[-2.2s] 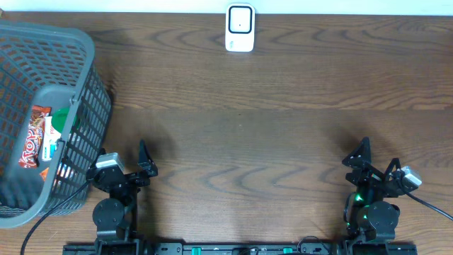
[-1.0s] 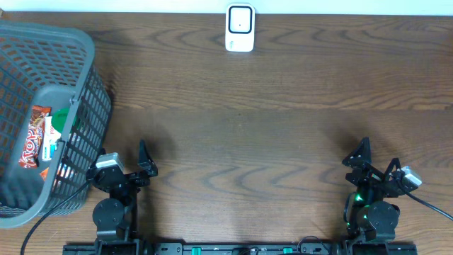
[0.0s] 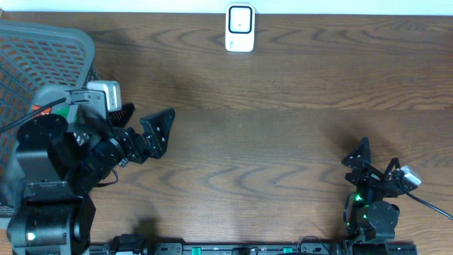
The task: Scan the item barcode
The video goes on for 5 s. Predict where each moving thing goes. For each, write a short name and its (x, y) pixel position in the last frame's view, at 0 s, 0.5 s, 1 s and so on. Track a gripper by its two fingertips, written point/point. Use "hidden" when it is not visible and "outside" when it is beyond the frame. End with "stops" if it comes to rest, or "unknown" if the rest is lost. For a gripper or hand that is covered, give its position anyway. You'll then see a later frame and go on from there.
green-lidded jar: (65, 122) hidden (65, 122) (65, 122) (65, 122) (65, 122) (65, 122) hidden (65, 76) (184, 80) (251, 116)
robot's left gripper: (134, 104)/(172, 110) (128, 83)/(165, 83) (1, 82)/(22, 38) (13, 113)/(35, 77) (31, 119)/(56, 90) (50, 132)/(72, 106) (62, 144)/(83, 119) (67, 143)/(82, 126) (17, 83)/(29, 53) (194, 81)/(221, 70) (236, 126)/(258, 124)

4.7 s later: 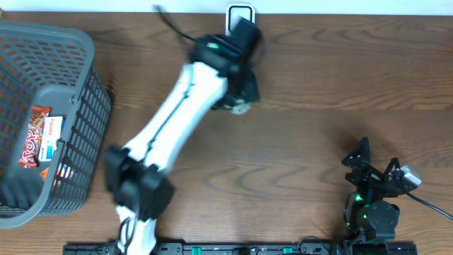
green-lidded jar: (239, 102) (259, 125) (264, 129) stops
white Panadol box: (51, 138) (51, 138) (51, 138) (51, 138) (51, 138) (51, 138) (51, 138) (95, 122) (138, 106) (182, 90) (216, 117)
robot's left gripper: (223, 101)/(249, 96) (249, 133)/(272, 132) (218, 72)/(259, 66) outside/(22, 89) (24, 135)/(57, 116) (38, 138)/(71, 124) (54, 139)/(73, 131) (54, 138)/(69, 131) outside/(13, 62) (171, 86)/(188, 84) (217, 122)/(232, 120)

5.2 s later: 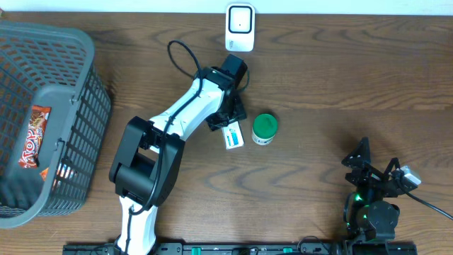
small orange packet: (56, 173) (56, 173) (56, 173) (56, 173) (56, 173) hidden hidden (188, 113) (190, 123) (195, 133) (195, 133)
robot's left gripper: (220, 126)/(239, 118) (177, 51)/(216, 42) (15, 151)/(25, 106) (59, 185)/(51, 151) (67, 190)/(58, 160) (62, 180)/(59, 168) (9, 120)/(5, 103) (166, 72)/(177, 64) (184, 121)/(199, 125) (186, 120)/(214, 132) (24, 83)/(64, 52)

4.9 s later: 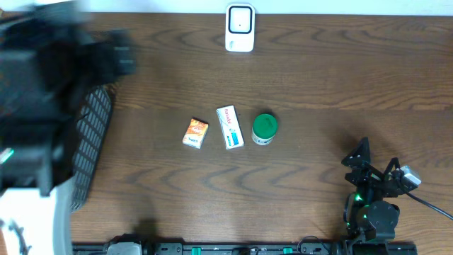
red candy bar: hidden hidden (34, 137) (34, 136) (34, 136) (33, 117) (65, 44) (251, 74) (301, 117) (295, 121) (290, 125)
robot's left gripper: (72, 44)/(122, 34) outside/(6, 104) (11, 135)/(48, 122) (28, 140)/(61, 131) (31, 150)/(51, 141) (41, 143)/(45, 140) (56, 26)/(60, 24) (265, 91)/(270, 93) (313, 144)/(316, 146) (292, 141)/(297, 144) (275, 124)/(280, 127)

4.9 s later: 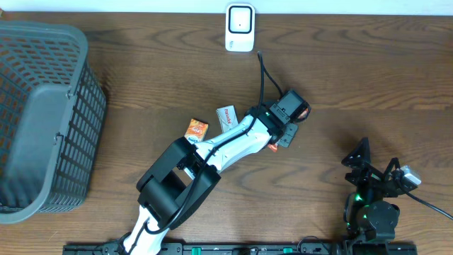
red candy bar: (290, 125) hidden (277, 121) stops
robot's left gripper: (278, 127)/(284, 130) (270, 125)/(291, 132) (277, 87)/(309, 106) (109, 88)/(149, 74) (101, 122)/(139, 106) (106, 121)/(142, 104) (100, 119)/(139, 102) (99, 120)/(139, 106) stops
robot's right gripper: (367, 138)/(393, 157) (367, 138)/(393, 157) (367, 138)/(393, 157) (367, 138)/(393, 157) (369, 137)/(395, 155) (338, 116)/(372, 123) (234, 95)/(269, 94) (240, 102)/(265, 128) (240, 100)/(261, 125) (240, 107)/(253, 122) (242, 115)/(263, 119)

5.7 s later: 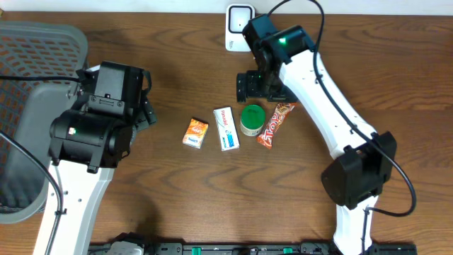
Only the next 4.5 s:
green-lidded jar: (252, 120) (252, 120) (252, 120) (250, 121) (247, 124) (245, 124) stops
white Panadol box: (226, 129) (226, 129) (225, 129) (224, 129) (223, 130) (221, 130) (219, 130) stops
robot's right gripper: (243, 99)/(279, 100) (238, 119)/(270, 113) (239, 126)/(268, 119) (238, 127)/(258, 122) (232, 130)/(258, 125) (231, 129)/(255, 124) (233, 134)/(258, 130) (231, 134)/(258, 131) (227, 130)/(257, 126) (226, 128)/(255, 124)

